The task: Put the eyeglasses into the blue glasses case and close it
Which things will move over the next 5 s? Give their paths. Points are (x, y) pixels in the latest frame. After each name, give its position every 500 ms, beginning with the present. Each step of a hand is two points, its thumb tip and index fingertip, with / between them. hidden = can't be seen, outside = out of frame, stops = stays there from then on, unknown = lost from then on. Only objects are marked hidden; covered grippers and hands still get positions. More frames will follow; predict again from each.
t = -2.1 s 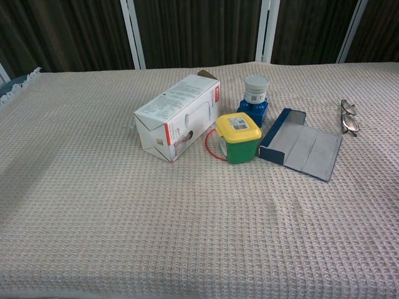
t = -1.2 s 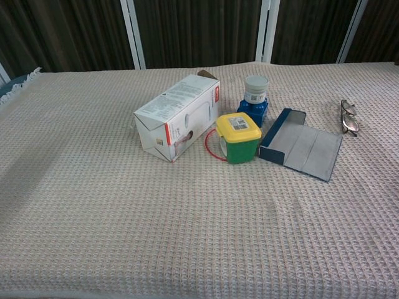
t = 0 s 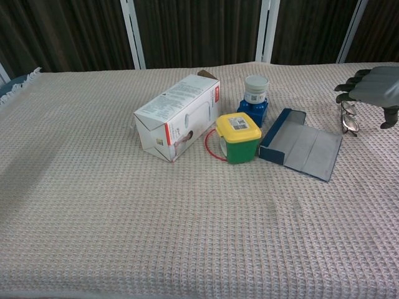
wire-rimmed eyeglasses: (349, 118) (355, 119) (372, 121) (372, 121) (372, 121) (372, 121) (372, 121) (373, 122) (374, 119) (362, 111) (337, 115)
silver and black robot hand: (382, 127)/(338, 102) (398, 130)/(355, 105) (398, 130)/(385, 112) (396, 120)/(382, 104) (384, 120)/(380, 109) (385, 115)/(383, 112) (379, 118)/(378, 115) (376, 119)/(375, 117) (376, 117)/(375, 114) (363, 108)/(361, 105) (337, 111)/(335, 108)

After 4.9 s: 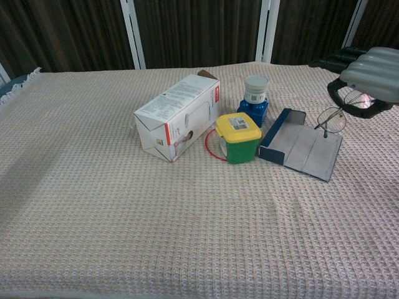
wire-rimmed eyeglasses: (344, 112) (310, 128) (295, 130) (291, 130) (284, 136) (284, 136) (284, 136) (284, 136) (283, 136) (276, 134) (269, 133)
blue glasses case: (300, 144) (300, 144) (300, 144) (300, 144) (300, 144) (300, 144) (300, 144) (300, 144) (299, 143) (293, 140) (283, 136)
silver and black robot hand: (344, 108)/(342, 105) (310, 123)/(308, 120) (294, 126)/(291, 123) (291, 126)/(287, 123) (292, 128)/(281, 120) (331, 138)/(306, 120) (355, 148)/(327, 129) (344, 159)/(324, 144) (338, 158)/(320, 145) (327, 152)/(311, 141) (313, 142)/(300, 133)

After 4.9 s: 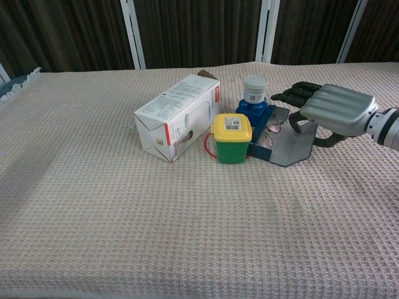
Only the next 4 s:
wire-rimmed eyeglasses: (269, 133) (272, 135) (284, 142) (301, 154) (288, 150) (280, 145) (279, 145) hidden hidden
blue glasses case: (283, 136) (284, 138) (298, 144) (316, 155) (298, 150) (287, 144) (282, 141) (278, 139) (275, 139)
silver and black robot hand: (314, 141)/(299, 132) (315, 146)/(306, 139) (332, 153)/(325, 147) (349, 164)/(344, 157) (321, 158)/(319, 152) (303, 143)/(304, 137) (289, 134)/(285, 125) (279, 131)/(262, 114) (274, 130)/(249, 107)

